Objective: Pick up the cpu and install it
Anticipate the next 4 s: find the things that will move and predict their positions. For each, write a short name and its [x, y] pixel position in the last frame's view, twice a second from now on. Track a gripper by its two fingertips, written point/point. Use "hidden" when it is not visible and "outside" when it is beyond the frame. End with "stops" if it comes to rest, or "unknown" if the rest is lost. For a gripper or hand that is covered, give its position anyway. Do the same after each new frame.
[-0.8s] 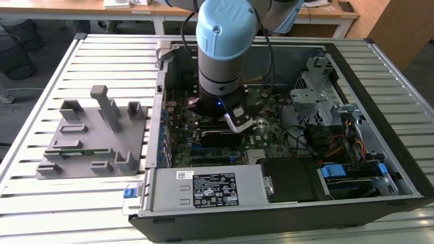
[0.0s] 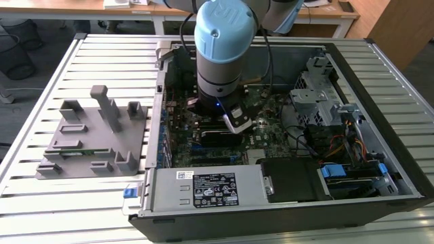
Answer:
gripper: [213, 120]/[213, 120] [213, 121]/[213, 121] [212, 121]/[212, 121] [211, 121]/[211, 121] [211, 121]/[211, 121] [211, 119]/[211, 119] [212, 117]/[211, 117] [212, 114]/[211, 114] [212, 111]/[212, 111]

